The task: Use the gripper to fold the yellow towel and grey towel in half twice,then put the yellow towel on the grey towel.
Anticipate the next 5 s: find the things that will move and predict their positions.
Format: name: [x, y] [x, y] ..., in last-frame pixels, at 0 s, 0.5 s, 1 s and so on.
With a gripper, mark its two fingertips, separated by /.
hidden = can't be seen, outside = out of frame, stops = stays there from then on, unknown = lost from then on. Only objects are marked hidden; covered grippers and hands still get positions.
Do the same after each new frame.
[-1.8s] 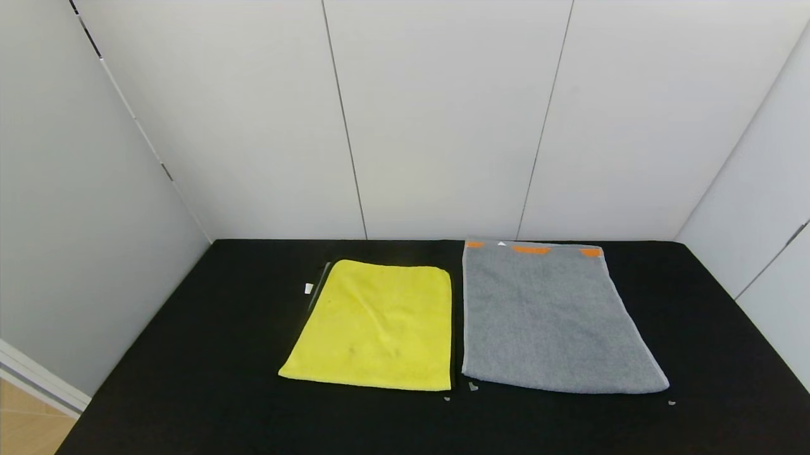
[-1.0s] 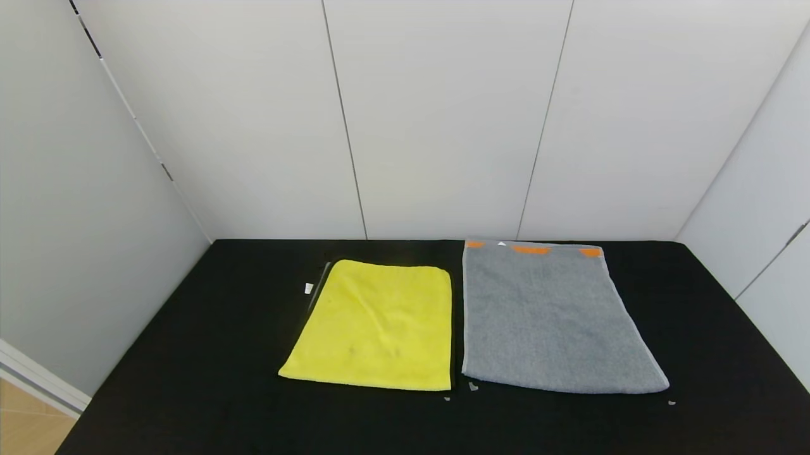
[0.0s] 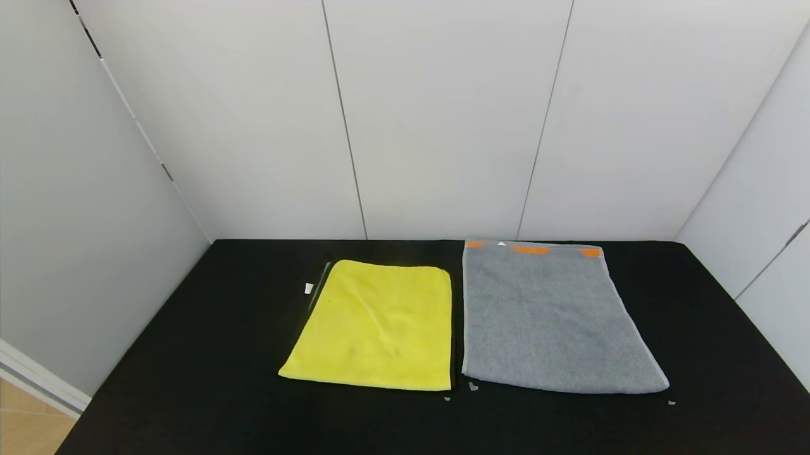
robot's left gripper: outside [33, 308]/[115, 335] [198, 267]/[270, 288] [320, 271]/[380, 287] [394, 304]/[448, 319] [436, 316]/[488, 324] [454, 332]/[505, 342] [458, 350]/[508, 360] [460, 358]/[510, 370] [463, 362]/[514, 375] [476, 368]/[499, 374]
robot's right gripper: outside outside outside [748, 313]/outside [705, 319]/[764, 330] [677, 327]/[727, 338] [671, 333]/[718, 344] stops

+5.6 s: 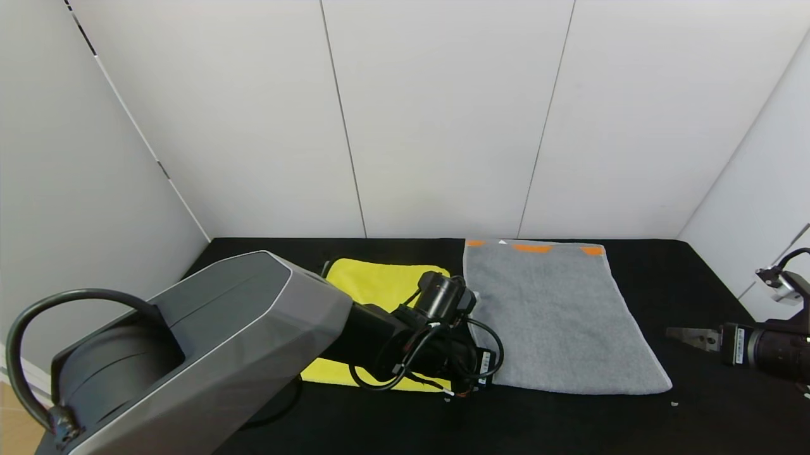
grey towel with orange markings: [554, 320] [554, 320] [554, 320] [554, 320] [554, 320] [554, 320] [554, 320] [557, 321] [560, 327] [564, 336] [568, 345]
robot's left gripper: [485, 372]/[489, 373] [486, 367]/[489, 368] [488, 368]/[492, 369] [488, 369]/[491, 370] [488, 369]/[491, 370] [488, 370]/[491, 370] [488, 370]/[491, 371] [486, 369]/[490, 370] [478, 373]/[482, 374] [477, 381]/[481, 382] [469, 378]/[474, 379]
robot's right gripper: [672, 335]/[719, 347] [659, 343]/[703, 354] [645, 359]/[688, 371] [630, 369]/[671, 381] [623, 372]/[664, 383] [637, 375]/[651, 379] [642, 377]/[645, 378] [649, 379]/[652, 380] [660, 386]/[664, 387] [676, 401]/[679, 401] [690, 412]/[694, 413]

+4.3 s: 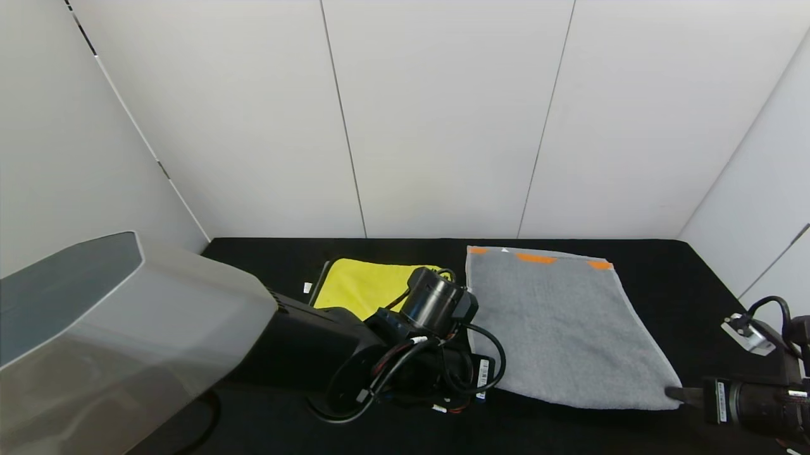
grey towel with orange markings: [563, 332] [567, 342] [570, 352] [569, 344] [567, 332] [564, 326] [562, 325] stops
robot's left gripper: [478, 377]/[482, 378] [470, 381]/[474, 382] [468, 371]/[473, 373] [467, 363]/[471, 364] [467, 340]/[471, 341] [467, 307]/[471, 308] [465, 300]/[468, 301] [462, 310]/[465, 311] [452, 299]/[472, 304] [442, 285]/[479, 293] [429, 290]/[475, 297]
robot's right gripper: [671, 396]/[674, 396] [685, 409]/[689, 410] [703, 422]/[707, 423] [718, 412]/[721, 412] [707, 395]/[710, 396] [685, 355]/[688, 356] [662, 332]/[664, 333] [650, 328]/[653, 329] [642, 323]/[661, 329] [640, 315]/[673, 325] [627, 328]/[664, 335]

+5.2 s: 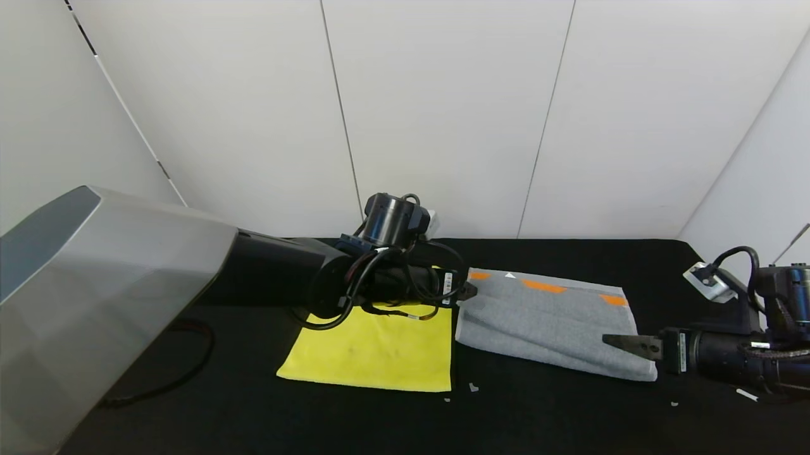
robot's right gripper: [609, 341]/[646, 345] [576, 363]/[613, 365] [564, 370]/[601, 372] [556, 369]/[593, 372] [554, 351]/[591, 356] [559, 338]/[596, 344] [555, 307]/[590, 315] [551, 296]/[585, 304] [568, 289]/[603, 298] [612, 303]/[650, 315] [616, 323]/[656, 337]

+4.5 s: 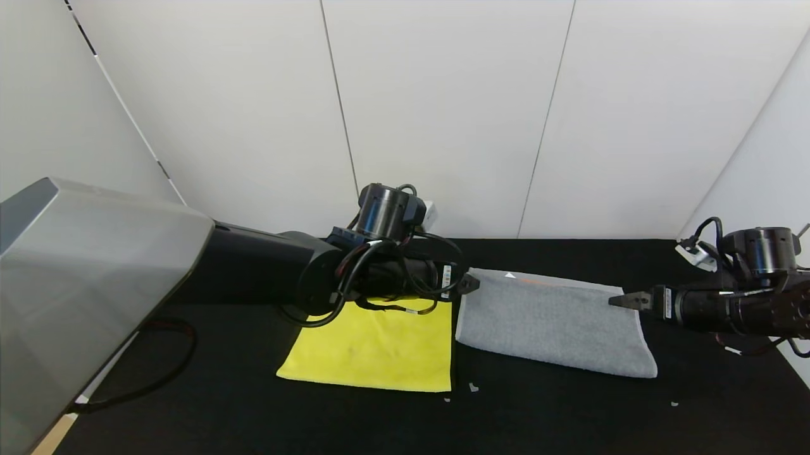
grey towel with orange markings: [557, 322] [557, 322] [557, 322] [557, 322] [557, 322] [557, 321] [560, 320] [582, 321] [589, 320] [570, 316] [553, 313]
robot's right gripper: [612, 305]/[651, 317] [616, 324]/[655, 338] [607, 334]/[646, 348] [601, 335]/[639, 348] [606, 339]/[631, 347] [617, 343]/[620, 344] [626, 335]/[629, 336] [652, 328]/[655, 329] [654, 322]/[657, 323] [614, 308]/[617, 308] [579, 300]/[582, 301]

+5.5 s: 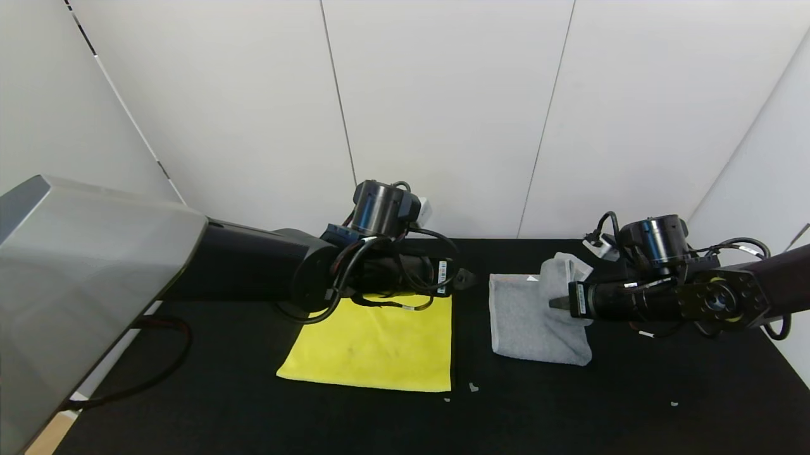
robot's left gripper: [419, 276]/[471, 281] [420, 276]/[472, 281] [420, 276]/[472, 281] [416, 274]/[467, 279] [415, 274]/[467, 278] [417, 273]/[468, 276] [398, 269]/[449, 265] [306, 282]/[356, 276] [260, 305]/[309, 296] [252, 337]/[300, 327] [255, 363]/[302, 353]
robot's right gripper: [554, 306]/[557, 307] [545, 315]/[548, 315] [532, 319]/[551, 320] [529, 303]/[561, 306] [514, 293]/[551, 298] [531, 287]/[570, 295] [541, 286]/[581, 294] [479, 297]/[521, 302] [439, 329]/[486, 328] [434, 349]/[480, 346] [426, 358]/[473, 354]

